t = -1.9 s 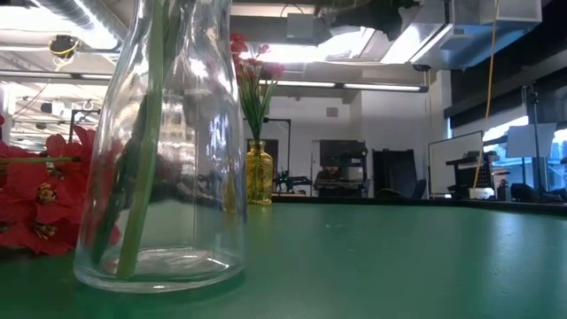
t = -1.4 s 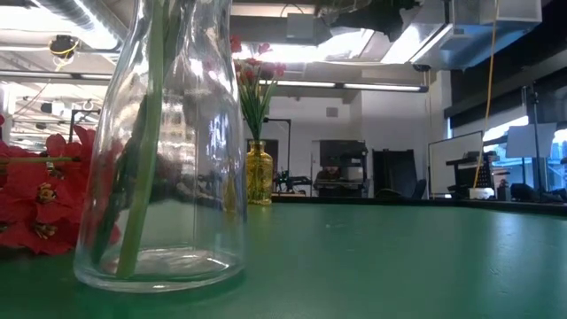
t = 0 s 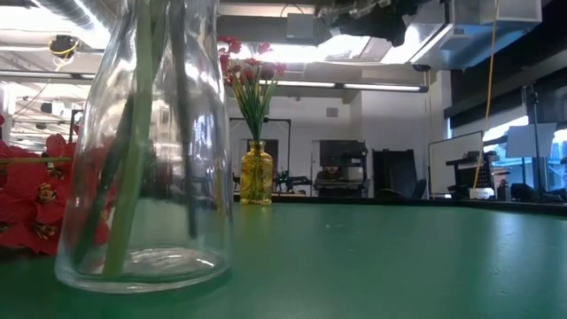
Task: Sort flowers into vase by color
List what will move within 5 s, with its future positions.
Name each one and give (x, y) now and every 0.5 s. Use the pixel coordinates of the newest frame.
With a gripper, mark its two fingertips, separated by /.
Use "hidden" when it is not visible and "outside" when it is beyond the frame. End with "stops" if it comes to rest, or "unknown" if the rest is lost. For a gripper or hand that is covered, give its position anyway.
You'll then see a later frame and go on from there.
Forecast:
red flower bunch: (46, 193) (46, 193) (48, 190) (91, 101) hidden hidden hidden (296, 18) (296, 21) (307, 26) (301, 35)
robot's left gripper: outside outside outside (30, 146)/(29, 146) outside outside outside outside outside outside outside
robot's right gripper: (337, 1)/(342, 32) (337, 3)/(343, 34) (338, 5)/(343, 35) (338, 6)/(344, 36) (334, 9)/(341, 38) outside outside outside outside (300, 23)/(301, 24) (298, 48)/(298, 48)

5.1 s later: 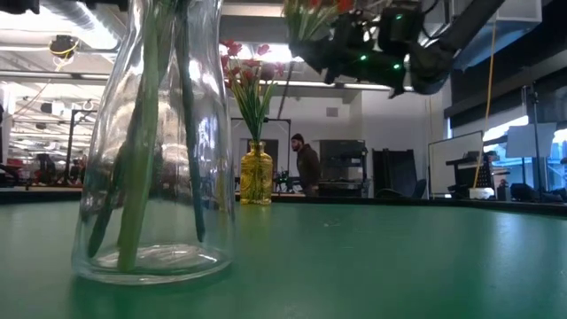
red flower bunch: (299, 37) (283, 53) (265, 79) (260, 102) (271, 103) (269, 104) (262, 106) stops
robot's left gripper: (194, 3)/outside (194, 27)/(195, 9) (193, 33)/(195, 16) (192, 39)/(195, 22) (192, 39)/(195, 22) (192, 39)/(195, 23) (192, 39)/(195, 24) (191, 46)/(194, 31) (190, 58)/(193, 46) (163, 24)/(161, 12) (163, 47)/(161, 38)
robot's right gripper: (292, 48)/(292, 48) (276, 62)/(276, 62) (264, 86)/(264, 86) (261, 112)/(261, 114) (267, 105)/(269, 116) (275, 95)/(277, 106) (276, 102)/(279, 112) (292, 107)/(294, 118) (326, 89)/(327, 106) (381, 51)/(379, 73) (418, 48)/(415, 62)

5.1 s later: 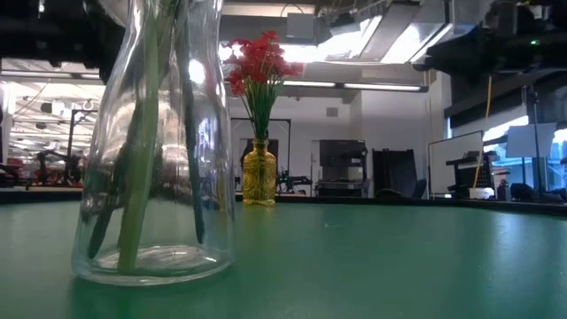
robot's left gripper: (163, 56)/(161, 48) (160, 78)/(160, 77) (157, 94)/(157, 94) stops
robot's right gripper: (425, 50)/(423, 61) (443, 52)/(442, 53) (438, 84)/(438, 84) (438, 94)/(438, 94) (436, 102)/(436, 103) stops

